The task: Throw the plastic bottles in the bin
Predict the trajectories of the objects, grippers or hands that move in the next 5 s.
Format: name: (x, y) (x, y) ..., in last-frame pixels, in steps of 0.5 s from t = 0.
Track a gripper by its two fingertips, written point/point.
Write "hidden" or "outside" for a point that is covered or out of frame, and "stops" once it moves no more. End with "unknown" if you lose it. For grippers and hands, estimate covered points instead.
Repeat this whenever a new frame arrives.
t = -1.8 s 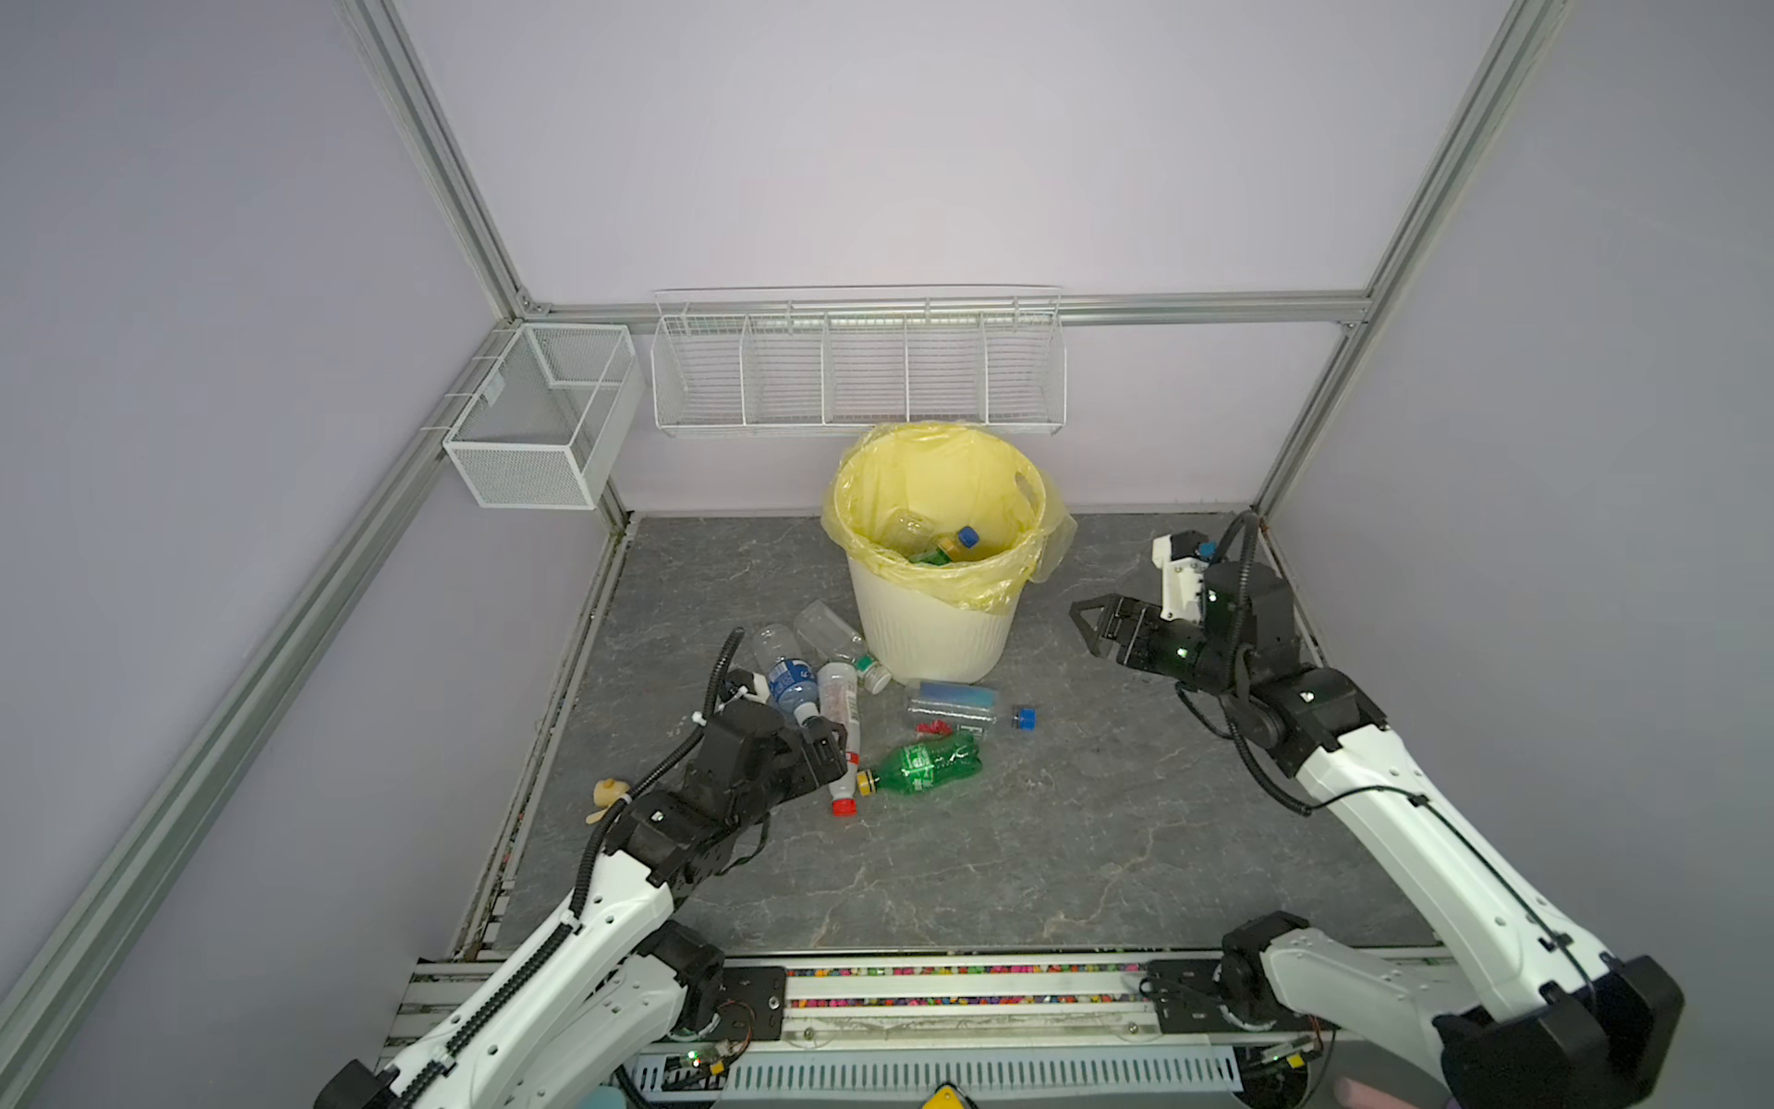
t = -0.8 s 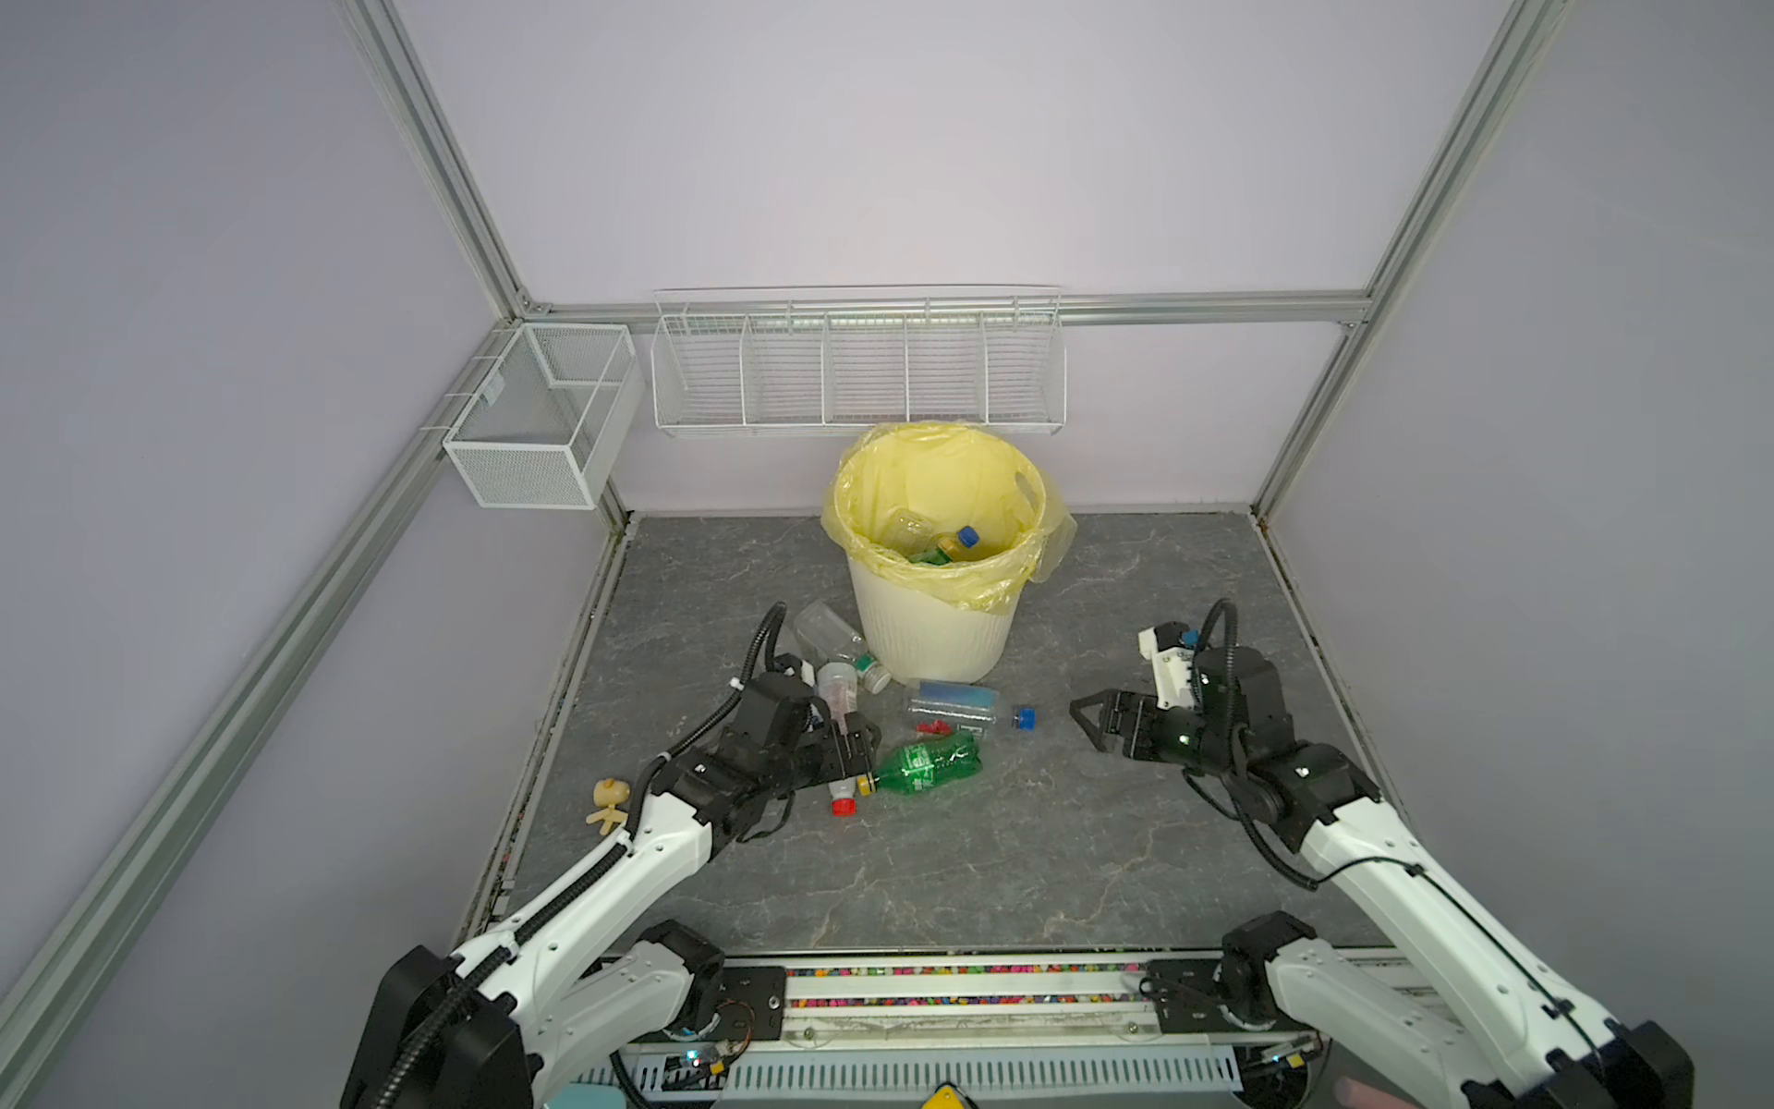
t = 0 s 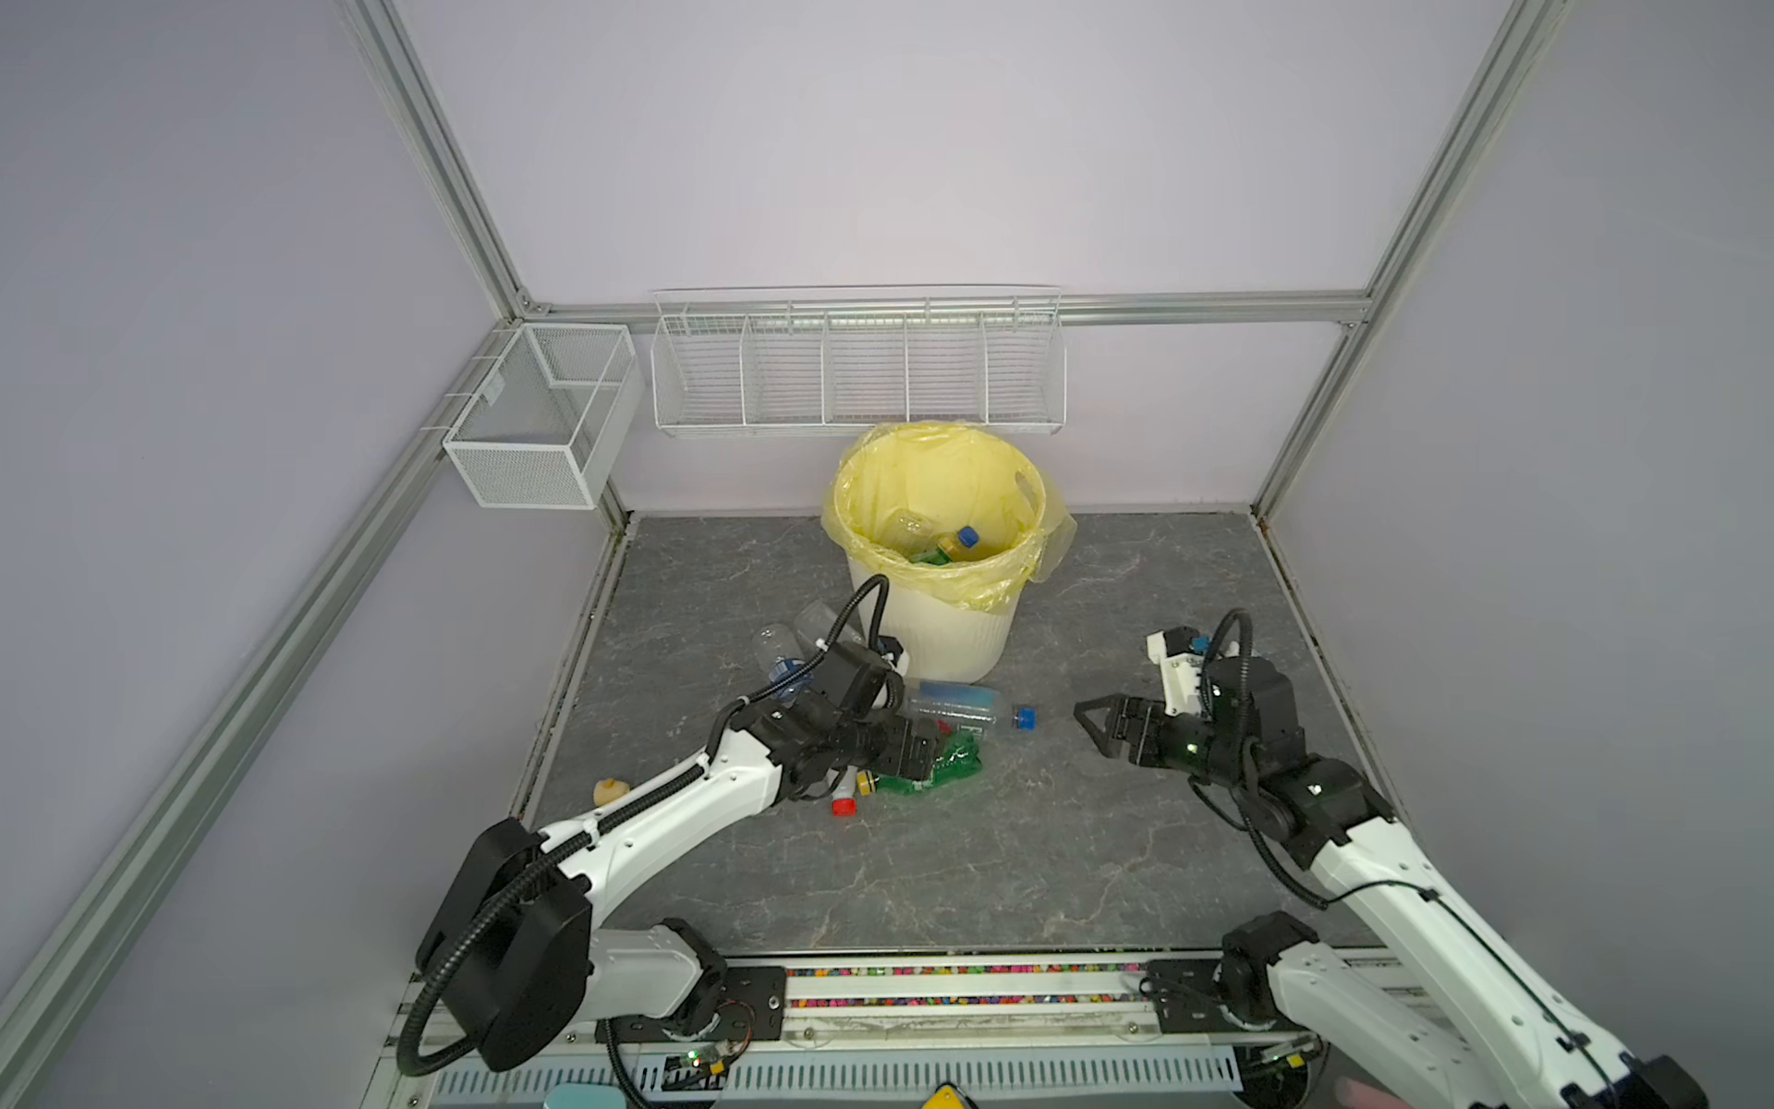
green bottle with yellow cap: (923, 765) (925, 767) (928, 774) (936, 785) (949, 797) (961, 785) (972, 769) (961, 760) (947, 754) (920, 743) (888, 697)
left gripper: (951, 729)/(937, 776) (959, 744)/(943, 792) (966, 760)/(948, 810) (967, 771)/(946, 816) (974, 783)/(952, 820) (982, 773)/(961, 809) (989, 761)/(970, 797) (978, 755)/(958, 792) (964, 753)/(944, 791) (942, 740)/(926, 784) (911, 693)/(897, 744)
right gripper: (1073, 710)/(1106, 754) (1079, 718)/(1114, 767) (1084, 725)/(1122, 778) (1087, 734)/(1126, 786) (1094, 742)/(1133, 797) (1100, 748)/(1136, 802) (1106, 754)/(1139, 807) (1102, 746)/(1131, 795) (1097, 737)/(1122, 781) (1092, 727)/(1115, 769) (1088, 722)/(1112, 762)

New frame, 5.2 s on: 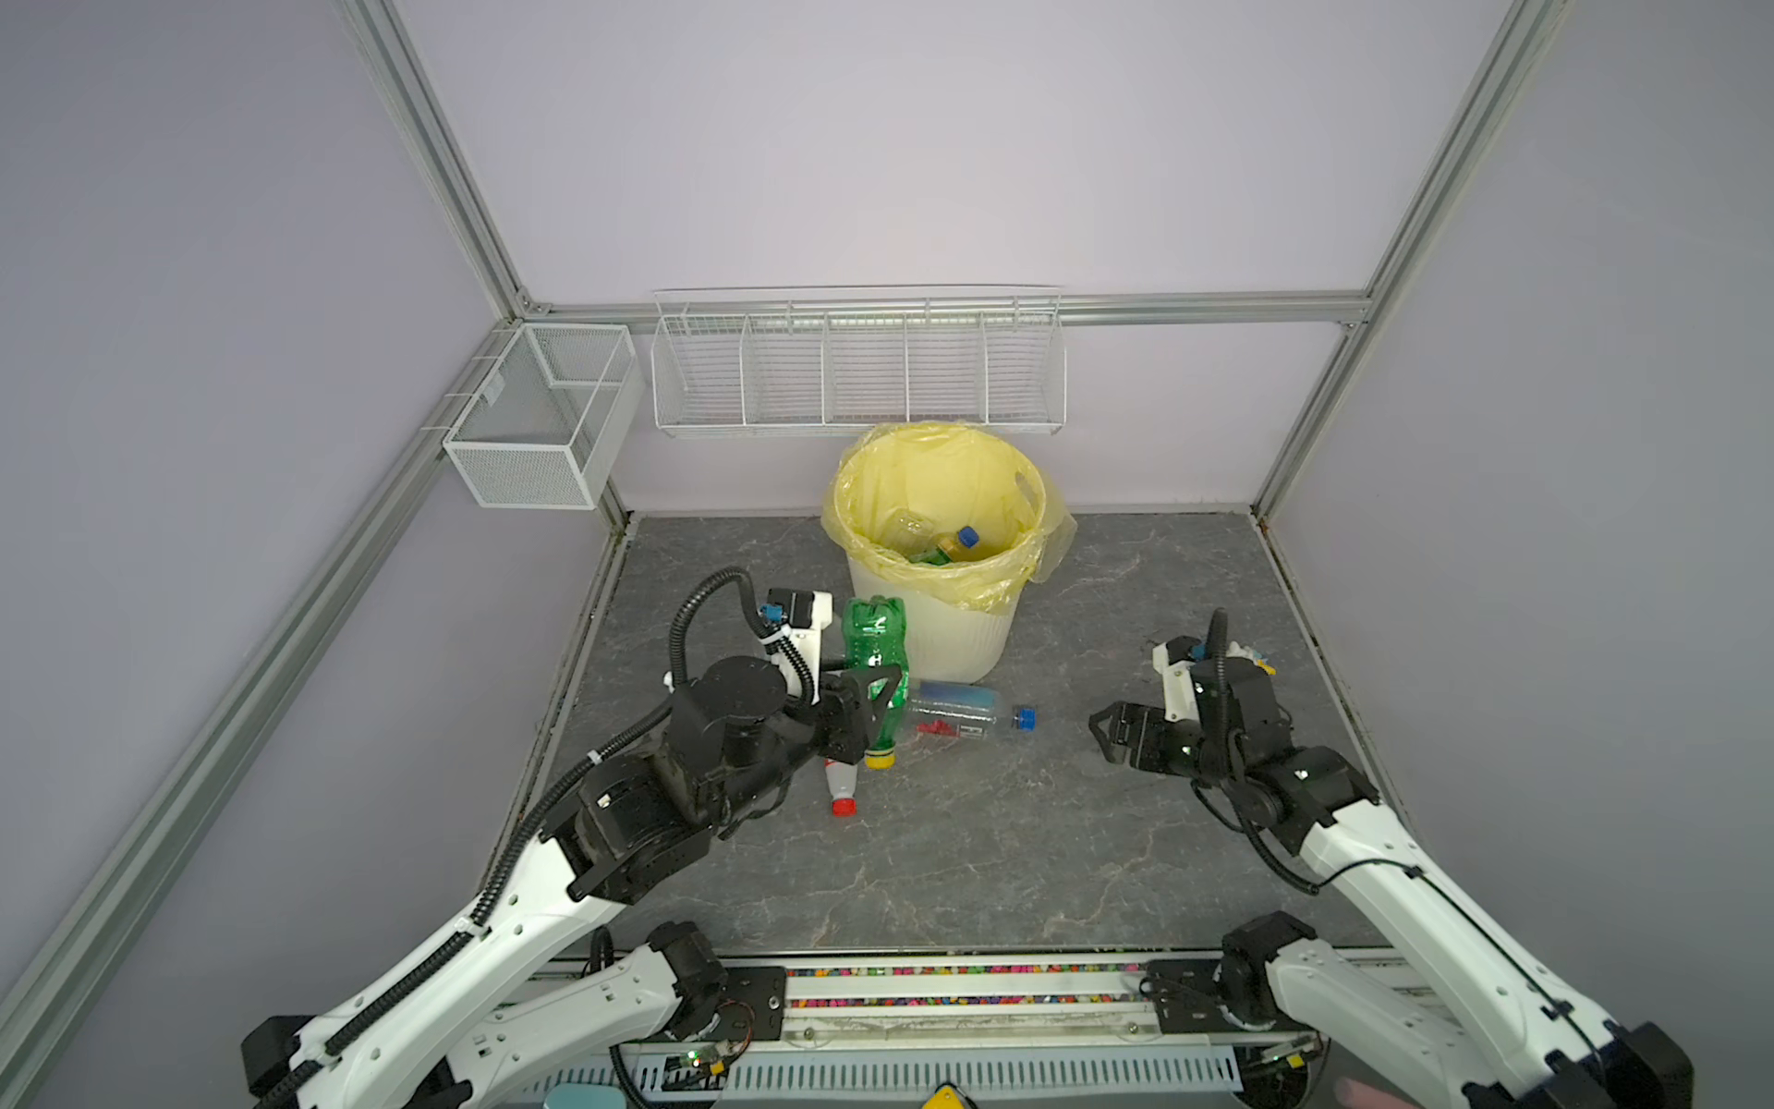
green bottle with yellow cap: (879, 676) (851, 638) (875, 549) (925, 524) (956, 532) stops
left gripper: (901, 674)/(887, 726) (876, 629)/(868, 682) (900, 542)/(895, 593) (917, 464)/(925, 500) (879, 438)/(906, 460) (870, 568)/(884, 588) (856, 638)/(862, 665) (837, 679)/(845, 710) (834, 690)/(845, 724) (823, 693)/(834, 726) (816, 705)/(827, 740)
right gripper: (1087, 721)/(1112, 760) (1087, 721)/(1112, 760) (1087, 725)/(1112, 766) (1091, 730)/(1116, 774) (1092, 737)/(1117, 782) (1078, 735)/(1109, 785) (1064, 715)/(1098, 771) (1037, 729)/(1073, 776) (1020, 724)/(1051, 765) (995, 724)/(1028, 762) (972, 731)/(1003, 765)

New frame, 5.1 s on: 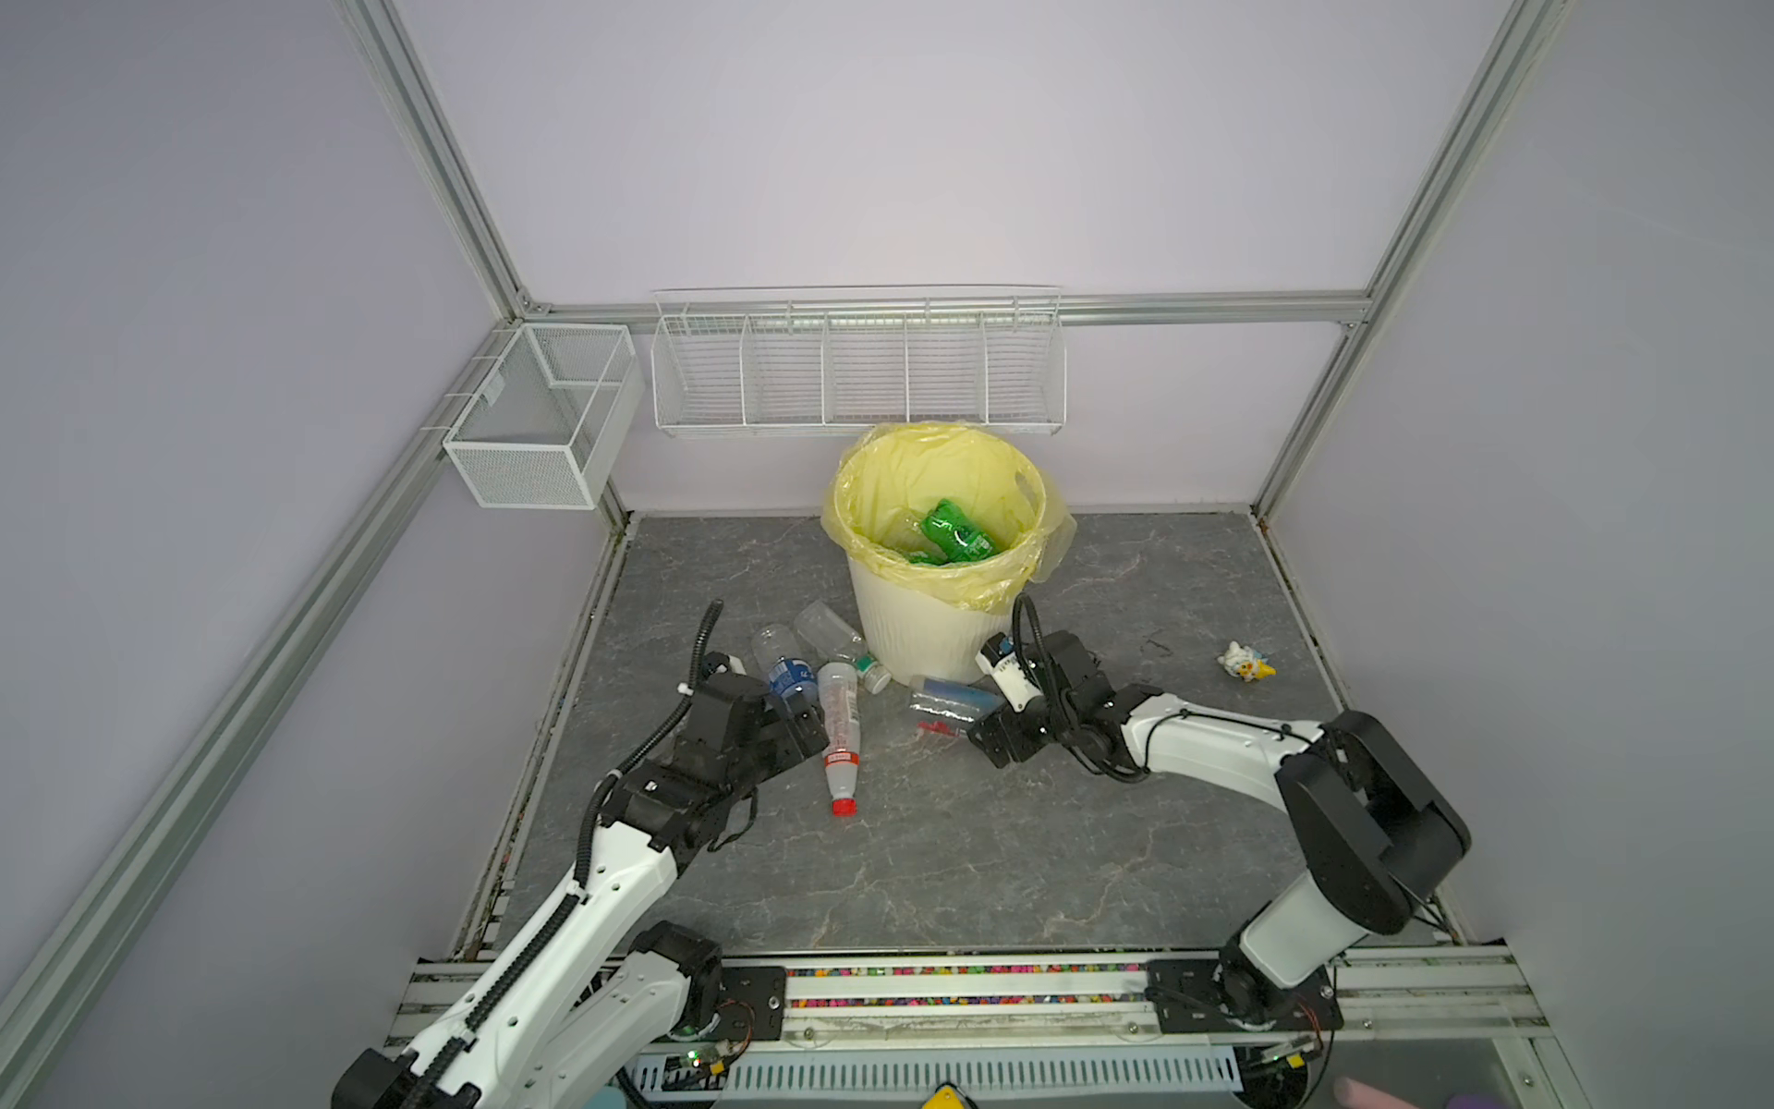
square clear bottle with blue cap: (967, 710) (926, 721) (929, 718) (929, 718) (929, 718) (945, 733) (962, 749) (998, 736) (1043, 709) (1082, 656) (1093, 618)
right gripper: (967, 732)/(998, 765) (937, 765)/(970, 798) (920, 729)/(948, 768) (904, 729)/(931, 765) (909, 735)/(934, 768) (927, 750)/(956, 785) (945, 765)/(979, 801) (979, 754)/(1012, 795) (1022, 728)/(1055, 776) (1055, 675)/(1088, 729) (1062, 639)/(1095, 694)

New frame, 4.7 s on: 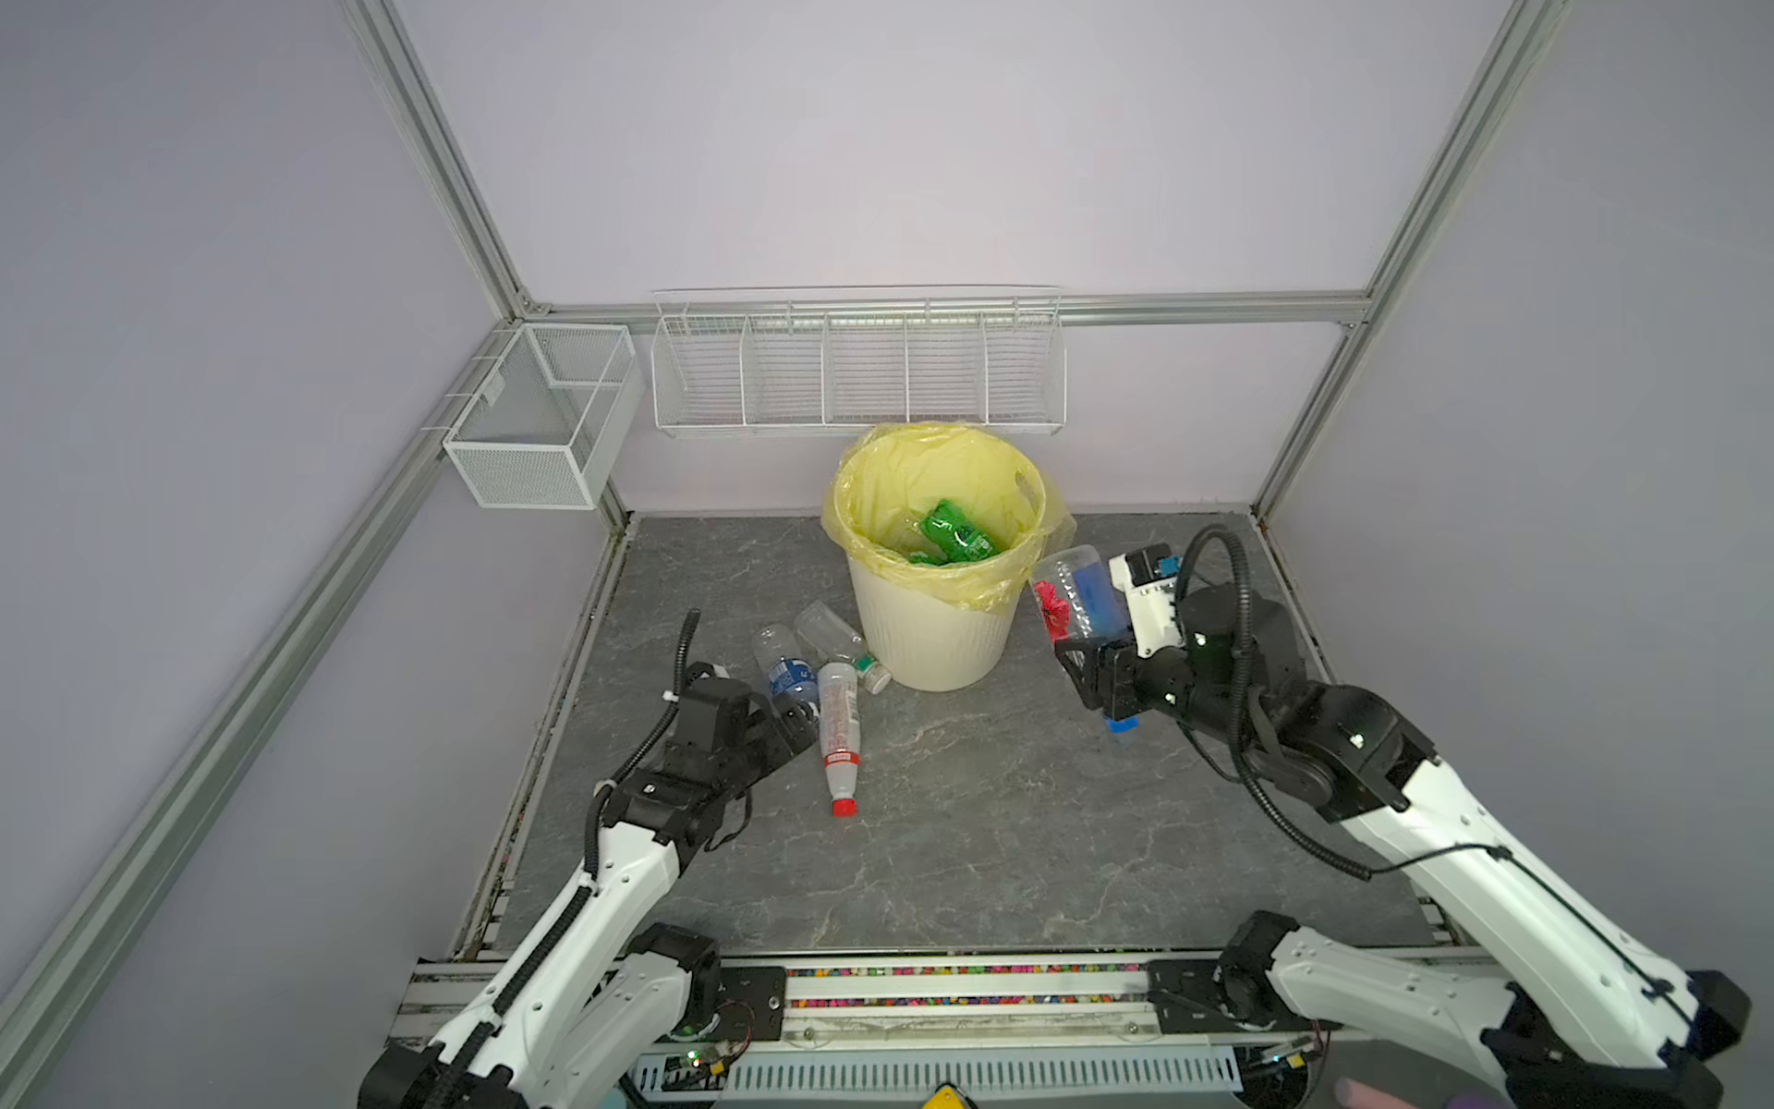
square clear bottle with blue cap: (1087, 629) (1097, 611) (1085, 573) (989, 505) (964, 547) stops
left gripper: (804, 707)/(818, 737) (805, 710)/(819, 741) (807, 713)/(820, 744) (807, 717)/(820, 748) (807, 721)/(820, 751) (808, 721)/(822, 753) (818, 719)/(831, 752) (834, 717)/(843, 748) (850, 723)/(858, 755) (857, 725)/(865, 760) (861, 729)/(870, 765)
right gripper: (1056, 649)/(1089, 704) (1065, 632)/(1099, 687) (1052, 593)/(1084, 648) (962, 482)/(989, 533) (990, 506)/(1022, 563) (1037, 591)/(1068, 651) (1055, 654)/(1082, 712) (1068, 696)/(1092, 752) (1077, 725)/(1100, 780) (1082, 731)/(1104, 787) (1084, 737)/(1108, 792)

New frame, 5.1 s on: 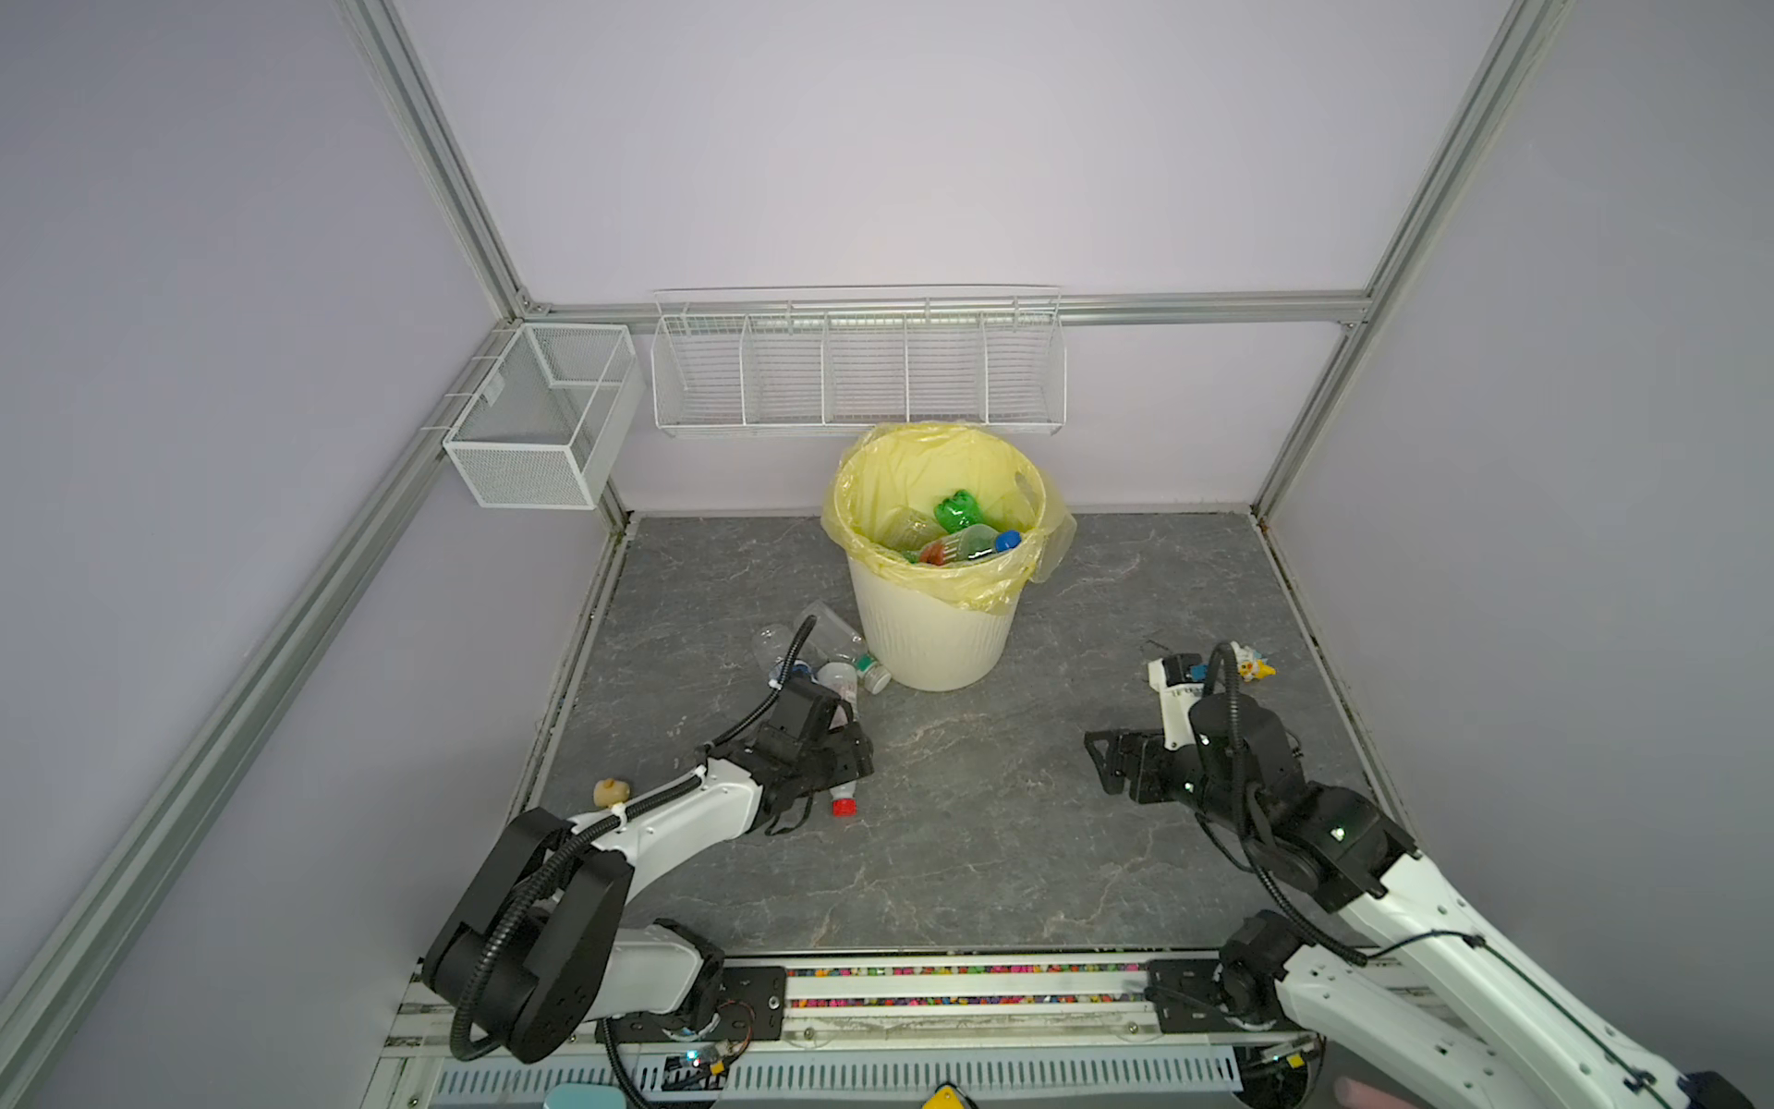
whitish bottle with red cap: (840, 735) (834, 735) (836, 729) (837, 724) (843, 707) (829, 663) (819, 635) (813, 602) (852, 530) (889, 513) (898, 527)
left gripper: (862, 732)/(870, 768) (848, 746)/(856, 779) (852, 743)/(854, 779) (856, 740)/(851, 779) (865, 729)/(856, 768) (854, 690)/(843, 735) (846, 665)/(835, 715) (844, 633)/(833, 687) (882, 559)/(872, 609) (922, 478)/(934, 517) (876, 446)/(915, 466)
right gripper: (1084, 737)/(1109, 793) (1089, 737)/(1112, 793) (1092, 742)/(1114, 797) (1095, 746)/(1117, 801) (1092, 749)/(1112, 798) (1092, 749)/(1109, 798) (1080, 745)/(1097, 793) (1075, 741)/(1094, 788) (1088, 749)/(1109, 800) (1103, 757)/(1125, 812) (1112, 760)/(1131, 815)

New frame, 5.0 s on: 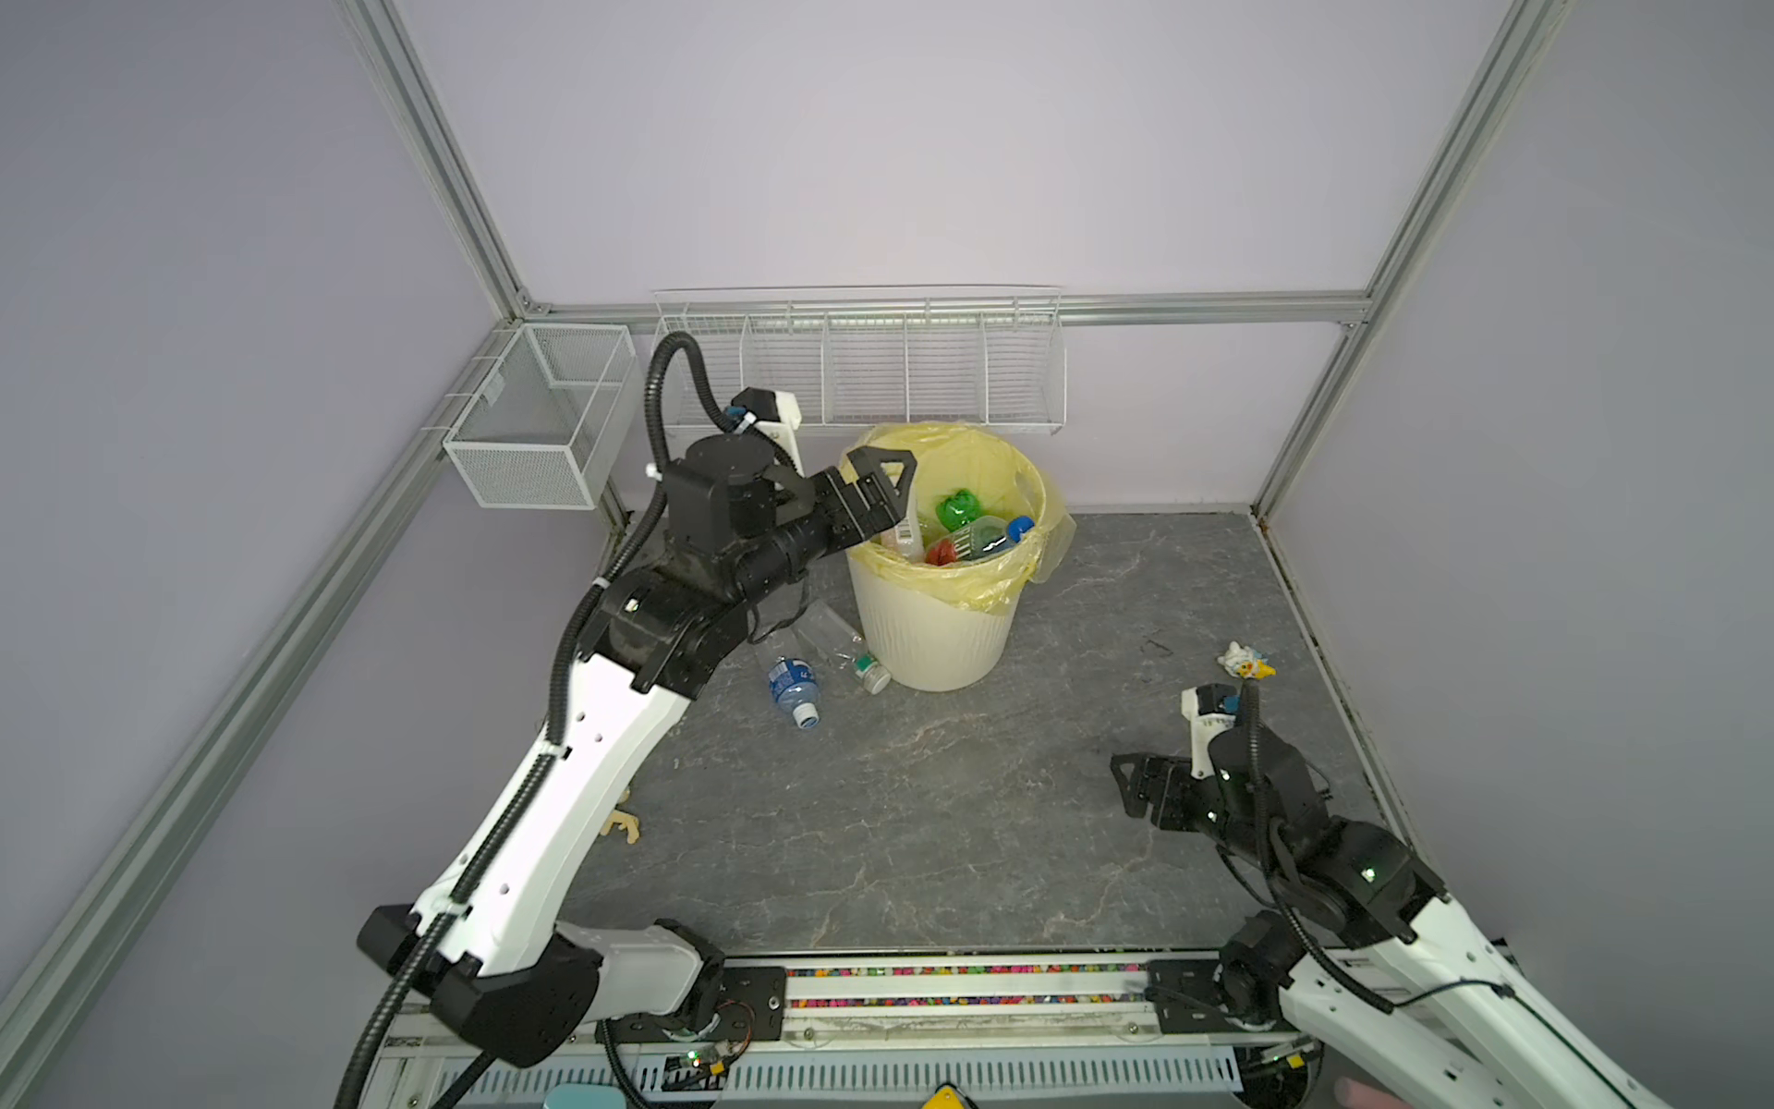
left gripper: (876, 446)/(915, 466) (838, 547)/(858, 577) (817, 601)/(838, 642) (810, 633)/(827, 671) (801, 635)/(820, 674) (804, 627)/(826, 666) (807, 630)/(826, 668) (809, 635)/(826, 671) (808, 639)/(824, 675) (804, 644)/(820, 679) (797, 661)/(813, 692)
right gripper: (1112, 760)/(1131, 815) (1099, 755)/(1119, 807) (1083, 745)/(1103, 798) (1081, 743)/(1100, 796) (1081, 746)/(1100, 798) (1089, 751)/(1108, 804) (1092, 754)/(1111, 807) (1089, 754)/(1109, 807) stops

